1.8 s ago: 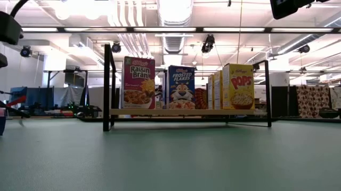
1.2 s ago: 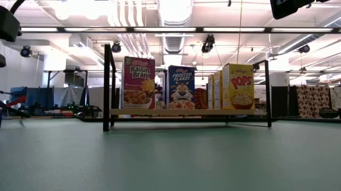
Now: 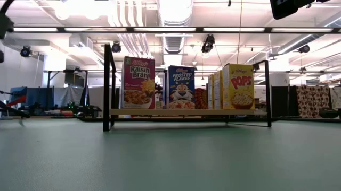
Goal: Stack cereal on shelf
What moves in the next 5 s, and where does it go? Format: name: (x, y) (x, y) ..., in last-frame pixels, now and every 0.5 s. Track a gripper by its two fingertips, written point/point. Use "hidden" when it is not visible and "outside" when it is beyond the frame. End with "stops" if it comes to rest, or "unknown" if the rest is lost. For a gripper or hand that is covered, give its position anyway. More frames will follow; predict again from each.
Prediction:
blue Frosted Flakes cereal box: hidden hidden hidden (16, 124) (16, 124) (50, 124) (83, 124) (89, 124) (89, 124) (90, 124) (85, 119)
robot's left gripper: outside outside outside (73, 28)/(72, 28) outside outside (54, 88)/(54, 88) (55, 88)/(55, 88) (37, 93)/(37, 93) (52, 96)/(52, 96) (45, 107)/(45, 107)
robot's right gripper: outside outside outside outside outside outside (251, 15)/(251, 16) (228, 50)/(228, 50) (196, 65)/(197, 67) (165, 68)/(180, 92) (130, 88)/(155, 121)

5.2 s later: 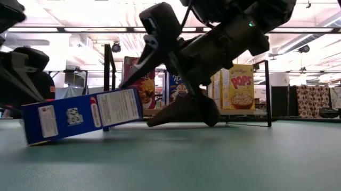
blue Frosted Flakes cereal box: (83, 116) (75, 109) (76, 110) (76, 110) (75, 109) (74, 108) (97, 90) (100, 87) (99, 84) (104, 79) (133, 56)
robot's left gripper: (35, 108)/(35, 108) (29, 108)/(29, 108) (28, 108)/(28, 108) (28, 106)/(28, 106) (26, 93)/(26, 93) (31, 11)/(31, 11) outside stops
robot's right gripper: (120, 88)/(146, 121) (101, 78)/(126, 112) (103, 79)/(124, 110) (105, 81)/(122, 107) (106, 78)/(121, 102) (105, 76)/(119, 99) (112, 36)/(122, 61) (120, 32)/(128, 59) (119, 24)/(127, 52) (120, 29)/(127, 51) (151, 0)/(152, 20)

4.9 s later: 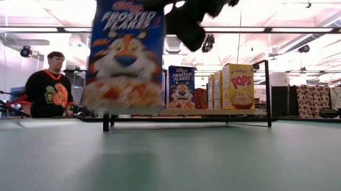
blue Frosted Flakes cereal box: (125, 55) (166, 64) (186, 74) (185, 81) (185, 83) stops
robot's left gripper: outside outside outside outside outside outside outside outside (86, 4)/(86, 4) (103, 8)/(103, 8) (120, 3)/(120, 3)
robot's right gripper: (139, 6)/(141, 28) (191, 22)/(190, 26) (192, 53)/(190, 54) (190, 60)/(188, 61) (192, 64)/(190, 65) (191, 64)/(191, 66) (192, 64)/(192, 66) (192, 58)/(192, 61) (196, 34)/(196, 40) (206, 35)/(206, 36) (204, 56)/(204, 56)

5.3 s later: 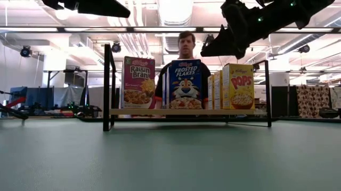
robot's left gripper: (128, 12)/(128, 12) (129, 14)/(129, 14) (126, 21)/(126, 21) (110, 25)/(110, 25) (103, 25)/(103, 25) stops
robot's right gripper: (201, 53)/(201, 53) (198, 61)/(198, 61) (196, 45)/(196, 45) (175, 35)/(175, 35) (169, 48)/(169, 48) (180, 52)/(180, 52) (176, 56)/(176, 56) (175, 57)/(175, 57) (176, 55)/(176, 55) (177, 60)/(177, 60) (178, 57)/(178, 57)

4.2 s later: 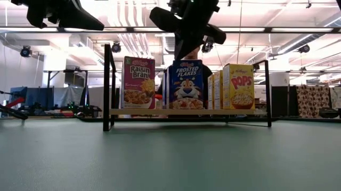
robot's right gripper: (177, 59)/(177, 59) (177, 59)/(177, 59) (178, 45)/(178, 45) (215, 51)/(215, 51) (200, 56)/(200, 56) (186, 58)/(186, 58) (187, 70)/(187, 70) (184, 70)/(184, 70) (176, 63)/(176, 63) (166, 69)/(166, 69) (173, 72)/(173, 72)

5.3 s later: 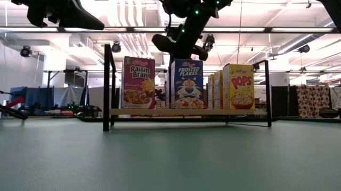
robot's left gripper: (104, 26)/(104, 26) (104, 26)/(104, 26) (104, 26)/(104, 26) (104, 26)/(104, 26) (104, 26)/(104, 26) (104, 26)/(104, 26) (106, 19)/(106, 19) (114, 12)/(114, 12) (136, 15)/(137, 15) (141, 37)/(144, 37) (142, 52)/(145, 50)
robot's right gripper: (172, 70)/(172, 70) (170, 61)/(170, 61) (172, 73)/(172, 73) (171, 73)/(171, 73) (169, 68)/(169, 68) (165, 56)/(165, 56) (171, 47)/(171, 47) (187, 40)/(187, 40) (209, 33)/(209, 33) (228, 24)/(228, 24) (229, 24)/(229, 24)

